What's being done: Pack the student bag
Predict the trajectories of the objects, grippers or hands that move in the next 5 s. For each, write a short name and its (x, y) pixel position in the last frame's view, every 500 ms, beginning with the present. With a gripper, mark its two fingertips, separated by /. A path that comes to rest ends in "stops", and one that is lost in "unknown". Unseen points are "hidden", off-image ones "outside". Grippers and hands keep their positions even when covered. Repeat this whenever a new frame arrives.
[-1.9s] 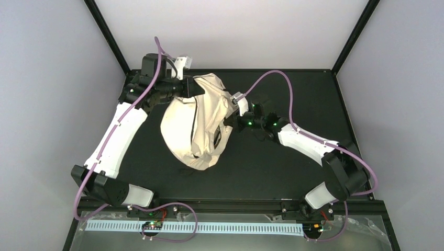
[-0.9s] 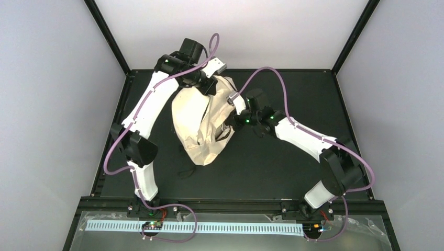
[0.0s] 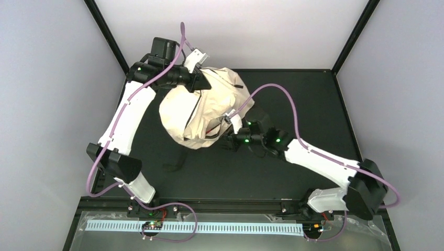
cream backpack: (205, 108) (205, 125) (206, 126) (209, 132) (206, 135) (210, 127) (213, 124) (215, 123) (217, 122) (220, 123) (222, 123)
red pen: (211, 129) (207, 148) (207, 146) (207, 153) (200, 155) hidden hidden hidden hidden hidden hidden
robot's left gripper: (214, 79)/(214, 80) (214, 99)/(214, 101) (215, 106)/(215, 108) (218, 111)/(218, 112) (218, 111)/(218, 112) (210, 63)/(220, 89) (207, 101)/(210, 115) (216, 137)/(218, 147) (221, 126)/(224, 135) (223, 133)/(224, 135) (219, 130)/(219, 130)
robot's right gripper: (212, 132)/(218, 129) (235, 117)/(249, 101) (240, 107)/(259, 90) (228, 117)/(240, 99) (222, 126)/(227, 116) (230, 113)/(231, 113) (236, 109)/(237, 109) (237, 108)/(238, 108) (238, 108)/(238, 108) (238, 109)/(239, 109) (246, 109)/(247, 109)

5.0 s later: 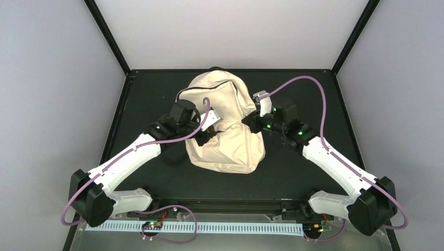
robot's left gripper: (220, 130)/(220, 130) (208, 134)/(208, 134) (219, 142)/(219, 148) (218, 139)/(220, 150) (223, 132)/(223, 141) (225, 135)/(226, 145) (227, 132)/(229, 140) (228, 137)/(228, 137) (219, 135)/(219, 135) (218, 140)/(218, 140) (221, 145)/(221, 145)
robot's right gripper: (244, 109)/(245, 109) (251, 109)/(252, 109) (250, 110)/(250, 110) (249, 111)/(250, 110) (249, 111)/(250, 111) (249, 111)/(250, 111) (249, 111)/(250, 111) (250, 111)/(251, 111) (249, 112)/(250, 112) (243, 112)/(252, 107) (232, 131)/(242, 113)

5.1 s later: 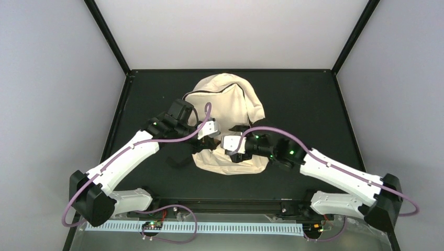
cream backpack: (227, 125) (228, 125) (228, 125) (230, 136) (229, 143) (230, 145) (230, 146) (231, 146) (232, 147) (235, 146) (237, 146)
robot's left gripper: (221, 145)/(221, 145) (221, 145)/(221, 145) (221, 143)/(221, 146) (222, 135)/(223, 146) (224, 138)/(224, 138) (224, 137)/(224, 137) (218, 137)/(218, 137) (202, 130)/(202, 130) (193, 128)/(193, 128) (191, 123)/(196, 135) (189, 123)/(196, 139)
robot's right gripper: (221, 145)/(227, 125) (228, 133)/(229, 126) (228, 131)/(228, 131) (229, 133)/(229, 133) (231, 135)/(231, 135) (233, 136)/(233, 136) (235, 136)/(235, 136) (239, 136)/(239, 135) (240, 136)/(240, 136) (235, 137)/(249, 118) (265, 109)/(287, 110)

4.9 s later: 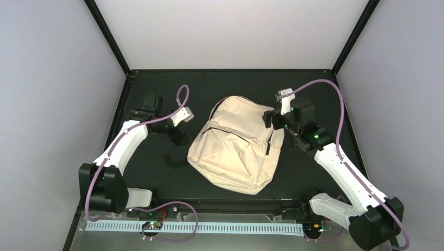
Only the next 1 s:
robot's left gripper: (189, 121)/(196, 138) (176, 117)/(188, 127) (153, 108)/(170, 113)
robot's right gripper: (265, 103)/(287, 103) (274, 115)/(293, 120) (314, 97)/(331, 110)

